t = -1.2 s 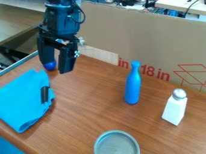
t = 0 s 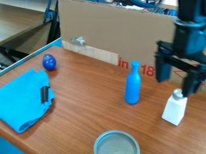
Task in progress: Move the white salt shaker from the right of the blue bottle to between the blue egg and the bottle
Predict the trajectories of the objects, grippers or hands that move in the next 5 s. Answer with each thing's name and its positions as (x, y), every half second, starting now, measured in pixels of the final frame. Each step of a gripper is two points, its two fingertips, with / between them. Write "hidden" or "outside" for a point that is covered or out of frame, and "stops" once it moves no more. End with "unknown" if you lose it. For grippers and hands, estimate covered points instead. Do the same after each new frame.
white salt shaker: (175, 108) (175, 108) (175, 108) (175, 107) (175, 102) (152, 85) (113, 59) (82, 40) (82, 50) (81, 59) (80, 69)
black robot gripper: (162, 81)/(187, 96) (175, 83)/(198, 98) (170, 89)/(193, 104) (166, 93)/(188, 107) (166, 91)/(184, 101) (142, 76)/(157, 83) (102, 51)/(117, 56) (70, 33)/(84, 37) (70, 43)/(85, 47) (70, 53)/(85, 57) (70, 62)/(85, 68)

